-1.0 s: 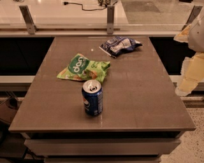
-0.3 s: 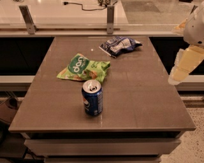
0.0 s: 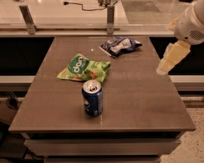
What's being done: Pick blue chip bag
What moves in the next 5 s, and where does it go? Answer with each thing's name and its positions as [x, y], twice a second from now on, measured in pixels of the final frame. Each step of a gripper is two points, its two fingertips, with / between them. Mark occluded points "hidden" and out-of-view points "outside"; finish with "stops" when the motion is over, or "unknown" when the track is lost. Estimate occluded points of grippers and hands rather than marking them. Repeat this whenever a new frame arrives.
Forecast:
blue chip bag: [120, 46] [120, 46] [120, 46] [120, 46] [120, 46] [120, 46] [120, 46] [120, 46] [120, 46] [118, 44] [115, 42]
robot gripper with yellow fingers: [160, 73]/[166, 28] [148, 65]/[158, 28] [140, 59]/[153, 29] [137, 57]/[151, 29] [134, 54]/[149, 30] [129, 51]/[144, 28] [125, 49]/[140, 28] [123, 49]/[138, 30] [121, 49]/[137, 32] [119, 47]/[131, 34] [119, 44]/[126, 36]

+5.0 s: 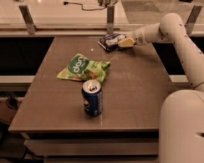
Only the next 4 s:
blue chip bag: [115, 42] [115, 41] [115, 40] [116, 39] [119, 37] [123, 32] [127, 26] [129, 20] [130, 16]
robot gripper with yellow fingers: [119, 44]/[126, 36] [119, 43]/[124, 35] [120, 42]/[122, 34] [121, 40]/[124, 33] [124, 37]/[127, 30] [129, 32]/[132, 24] [132, 26]/[136, 18] [135, 21]/[139, 12] [136, 16]/[140, 7]

